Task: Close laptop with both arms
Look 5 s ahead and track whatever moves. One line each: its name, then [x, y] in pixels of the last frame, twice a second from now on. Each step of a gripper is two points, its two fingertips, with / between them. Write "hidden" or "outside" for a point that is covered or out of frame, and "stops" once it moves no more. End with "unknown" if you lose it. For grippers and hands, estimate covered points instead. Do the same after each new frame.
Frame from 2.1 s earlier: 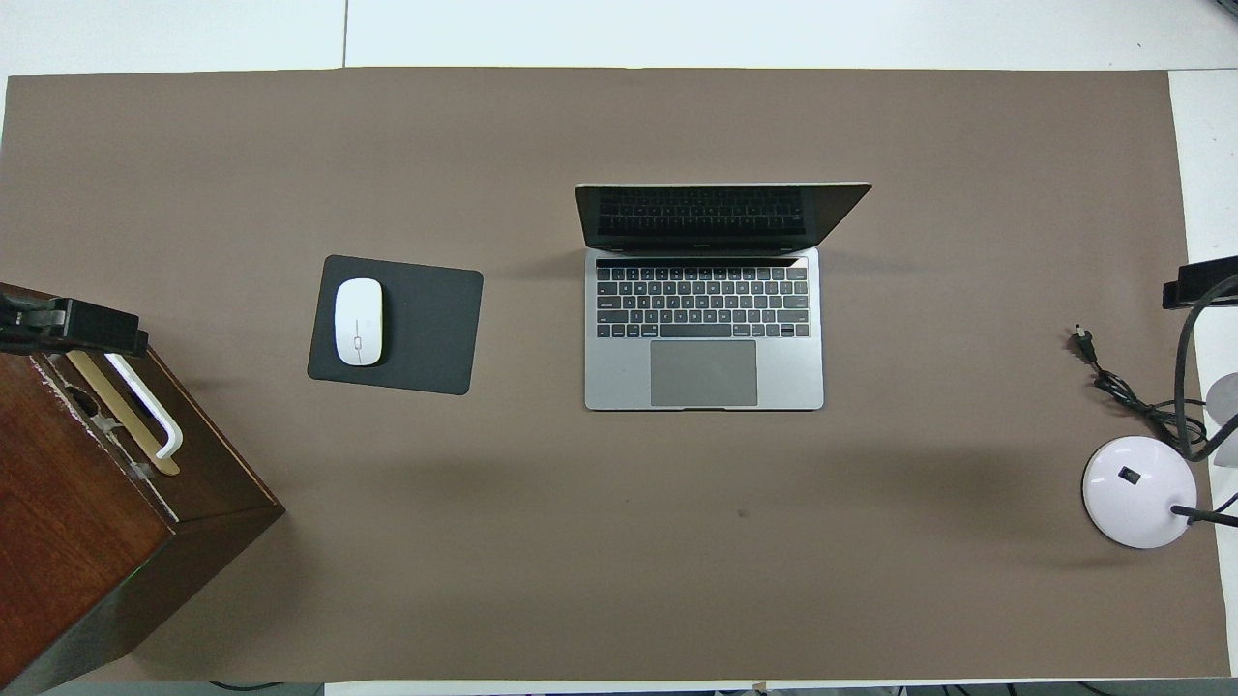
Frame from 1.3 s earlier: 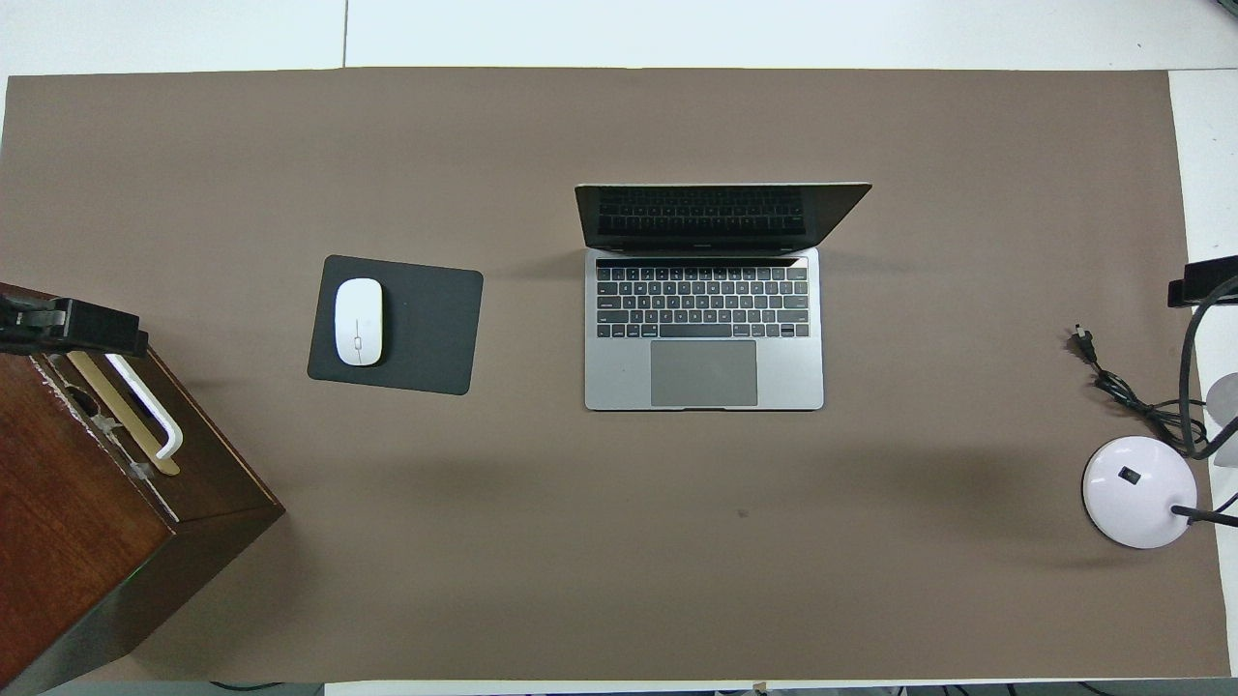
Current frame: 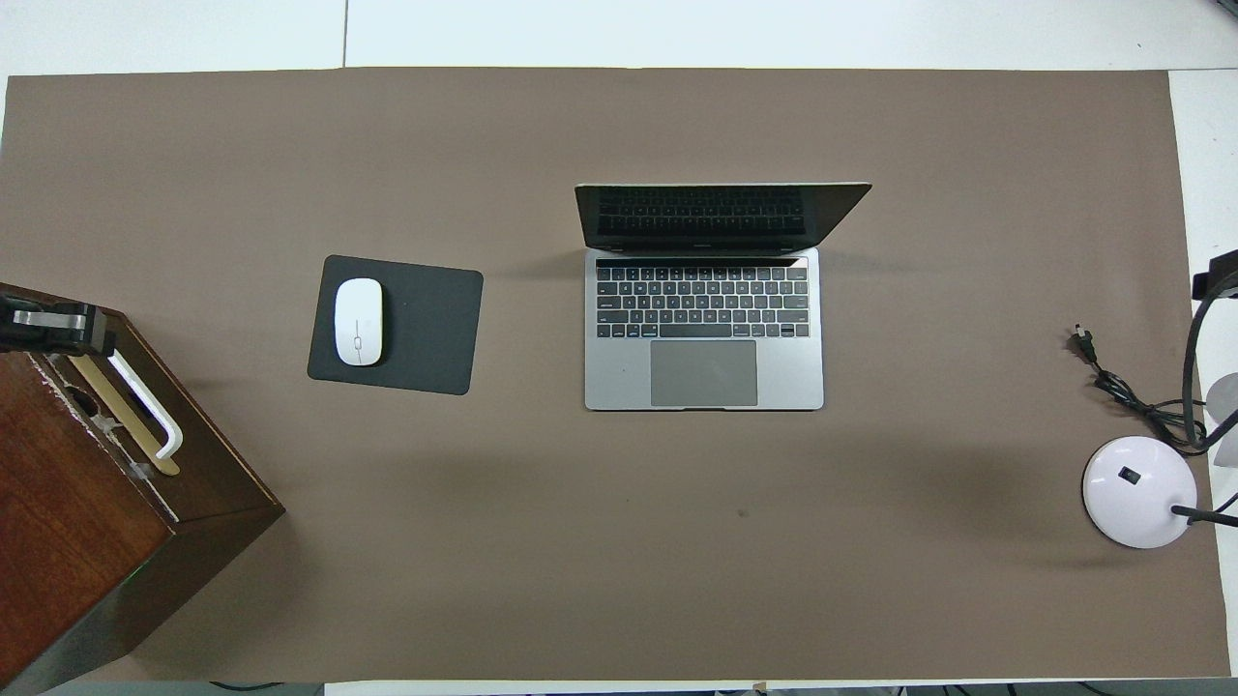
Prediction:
robot's left gripper: [107, 343]/[71, 343] [89, 323]/[88, 323] [169, 305]/[168, 305] [310, 325]/[310, 325] [440, 339]/[439, 339] [526, 332]/[525, 332] [573, 344]/[572, 344] [607, 368]/[606, 368] stops
robot's right gripper: outside/[1199, 285] [1232, 274]/[1231, 274] [1223, 214]/[1222, 214] [1114, 142]/[1113, 142] [955, 137]/[954, 136] [838, 139]/[837, 139] [779, 155]/[779, 155] [758, 119]/[757, 119] [724, 108]/[723, 109] [721, 118]/[720, 118] [728, 133]/[727, 133]

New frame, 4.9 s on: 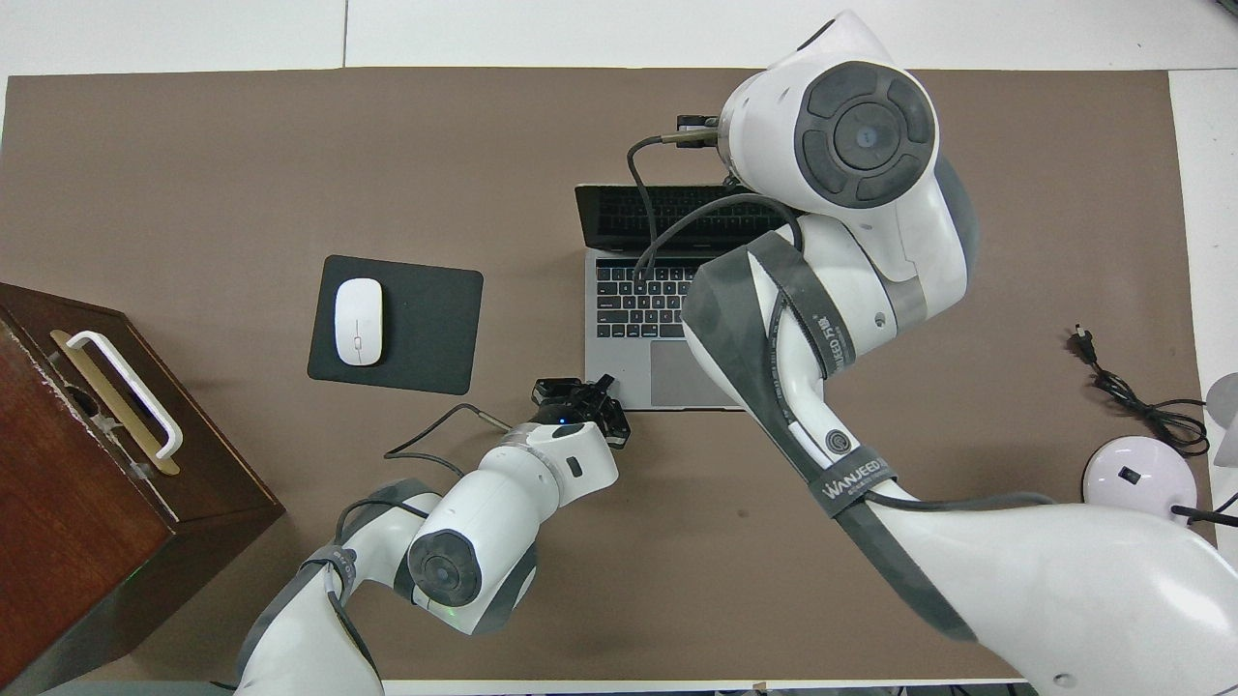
silver laptop: [710, 294] [710, 294] [710, 296] [708, 315] [708, 326] stops
robot's right gripper: [729, 129]/[728, 129] [730, 146]/[729, 146] [728, 173]/[728, 173] [723, 212]/[723, 212] [739, 264]/[738, 264] [763, 328]/[763, 327] [751, 341]/[750, 341] stops

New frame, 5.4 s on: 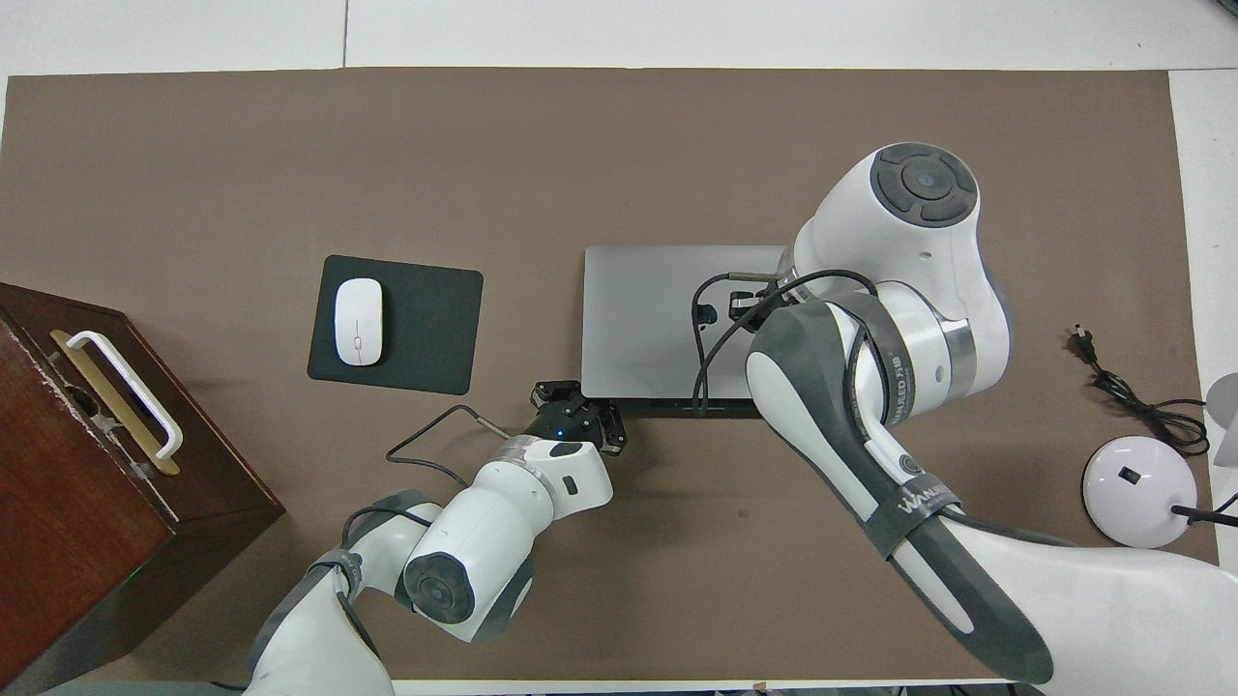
robot's left gripper: [608, 379]/[607, 378] [594, 382]/[593, 382] [560, 423]/[559, 423] [496, 442]/[495, 442] [397, 441]/[396, 440] [244, 403]/[207, 400] [79, 319]/outside [69, 255]/outside [107, 255]/[3, 258] [121, 262]/[14, 262] [122, 267]/[16, 267]
robot's right gripper: [765, 334]/[764, 334] [782, 323]/[782, 323] [855, 287]/[854, 287] [1017, 213]/[1016, 213] [1162, 244]/[1148, 244] outside/[1173, 275] outside/[1165, 283] outside/[1139, 299] outside/[1136, 315] outside/[1155, 312] outside/[1160, 311]

